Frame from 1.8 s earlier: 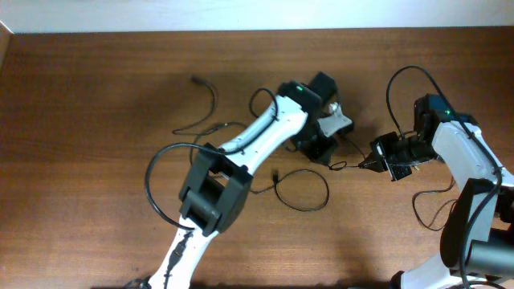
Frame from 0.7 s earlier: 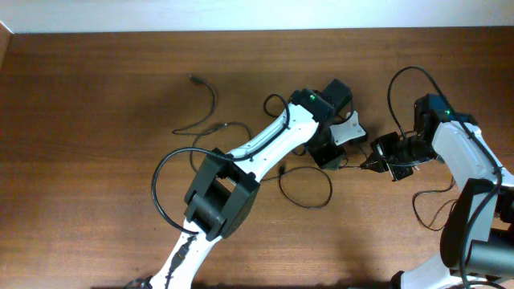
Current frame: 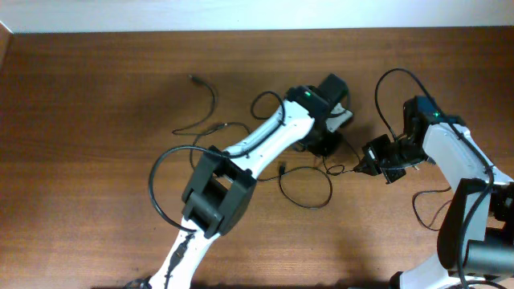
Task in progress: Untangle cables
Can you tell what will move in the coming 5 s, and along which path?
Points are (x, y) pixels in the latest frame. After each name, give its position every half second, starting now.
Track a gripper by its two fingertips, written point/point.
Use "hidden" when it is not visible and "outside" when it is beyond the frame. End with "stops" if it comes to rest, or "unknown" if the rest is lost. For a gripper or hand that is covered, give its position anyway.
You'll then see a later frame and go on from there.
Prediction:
black cable with knotted end: (300, 166) (298, 167) (295, 167) (296, 168) (298, 169) (298, 169) (297, 169) (294, 169) (296, 170) (288, 175) (284, 177)
robot's left gripper: (328, 153)/(328, 153) (317, 155)/(326, 156) (327, 165)/(327, 165) (318, 156)/(318, 156) (317, 155)/(317, 155) (322, 156)/(322, 156) (322, 157)/(322, 157) (321, 156)/(321, 156) (317, 155)/(317, 155) (303, 172)/(303, 172) (299, 174)/(299, 174)
robot's right gripper: (355, 169)/(355, 169) (347, 170)/(348, 170) (327, 174)/(327, 174) (330, 178)/(330, 178) (350, 183)/(358, 196) (333, 186)/(333, 186) (337, 171)/(345, 185) (318, 177)/(318, 177) (337, 165)/(347, 171) (304, 176)/(321, 165) (299, 190)/(299, 190)

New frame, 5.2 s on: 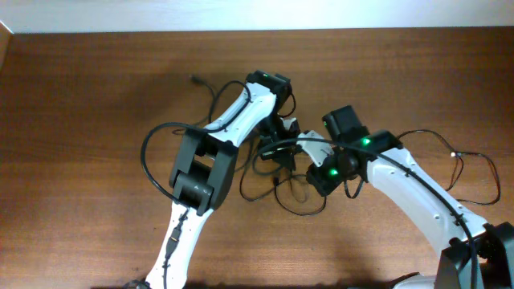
robot's left gripper: (296, 170)/(296, 170) (290, 166)/(290, 166) (290, 166)/(290, 166) (290, 167)/(290, 167) (290, 167)/(290, 167) (291, 166)/(291, 166) (292, 168)/(292, 168) (291, 168)/(291, 168) (291, 168)/(291, 168) (291, 168)/(291, 168) (283, 166)/(283, 166)
robot's right gripper: (307, 181)/(308, 181) (301, 178)/(311, 171) (295, 195)/(302, 188) (299, 185)/(308, 176) (286, 170)/(292, 163) (290, 155)/(294, 154) (336, 152)/(337, 152) (300, 172)/(309, 169) (301, 187)/(312, 183) (289, 158)/(298, 155) (351, 146)/(358, 149)

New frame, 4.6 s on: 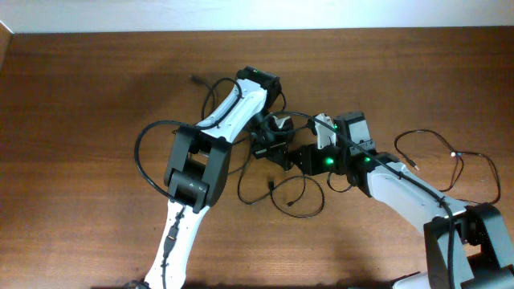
black cable with knotted end: (279, 178) (279, 178) (279, 178) (279, 178) (281, 177) (282, 175) (282, 167) stops
robot's left gripper: (291, 168)/(291, 168) (278, 163)/(278, 163) (281, 167)/(281, 167) (286, 169)/(286, 169) (287, 172)/(287, 172) (286, 165)/(286, 165) (265, 154)/(271, 152) (283, 101)/(292, 100) (286, 106)/(294, 105) (293, 126)/(306, 125) (297, 126)/(303, 125)
robot's right gripper: (290, 156)/(300, 154) (362, 147)/(370, 150) (302, 166)/(310, 162) (282, 154)/(294, 148) (304, 154)/(320, 158) (352, 169)/(370, 175) (330, 162)/(343, 164) (330, 162)/(343, 165) (334, 162)/(347, 166) (334, 161)/(347, 166) (317, 146)/(332, 147)

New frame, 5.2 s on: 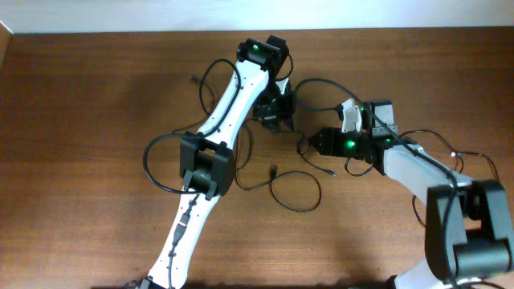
black cable with knotted end: (281, 165) (281, 166) (283, 166) (284, 165) (288, 162) (291, 165) (293, 167) (297, 166) (302, 165) (311, 165) (299, 162)
robot's left gripper: (284, 129)/(294, 127) (287, 135)/(298, 133) (300, 121)/(312, 116) (301, 135)/(301, 135) (305, 136)/(305, 136) (304, 136)/(304, 136) (320, 149)/(320, 149) (320, 149)/(320, 149) (323, 149)/(323, 149) (325, 147)/(325, 147) (300, 108)/(300, 108)
robot's right gripper: (311, 139)/(325, 141) (307, 148)/(307, 148) (316, 141)/(316, 141) (313, 139)/(313, 140) (331, 111)/(331, 111) (362, 116)/(371, 114) (343, 143)/(356, 142) (344, 149)/(352, 148) (379, 122)/(379, 122) (401, 141)/(401, 141) (401, 162)/(401, 162)

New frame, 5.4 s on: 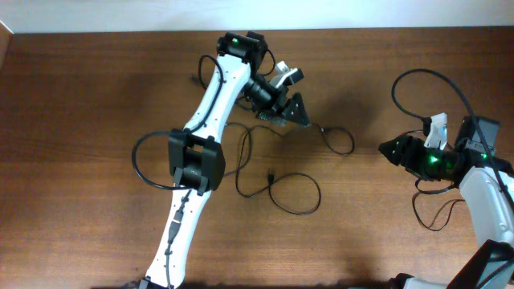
black cable with knotted end: (289, 161) (286, 162) (283, 165) (284, 174) (289, 174) (295, 171) (302, 168) (302, 168) (303, 170) (305, 173) (343, 149)
robot's left gripper: (289, 122)/(310, 122) (205, 55)/(240, 45) (185, 54)/(219, 40) stops
robot's right gripper: (380, 147)/(396, 157) (310, 142)/(335, 144) (278, 152)/(302, 147) (269, 205)/(291, 187) (276, 186)/(289, 169) (302, 141)/(302, 141) (295, 191)/(311, 178) (293, 184)/(319, 158) (277, 199)/(303, 176) (284, 197)/(285, 196) (308, 140)/(308, 140)

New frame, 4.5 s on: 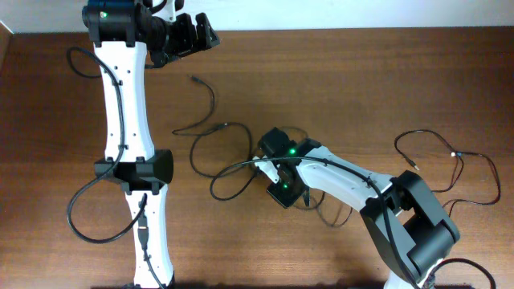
black cable with knotted end: (302, 175) (341, 150) (379, 125) (390, 118) stops
black cable with single loop: (214, 136) (214, 136) (214, 136) (214, 136) (214, 136) (230, 144) (255, 145) (288, 139) (320, 133) (336, 130) (336, 130)
robot's right gripper: (281, 199)/(286, 193) (303, 152)/(303, 152) (375, 89)/(414, 86) (257, 90)/(287, 97) (202, 122)/(216, 140) (223, 142)/(223, 142) (338, 77)/(338, 77) (345, 96)/(384, 99) (347, 97)/(387, 99) (423, 80)/(485, 90) (481, 218)/outside

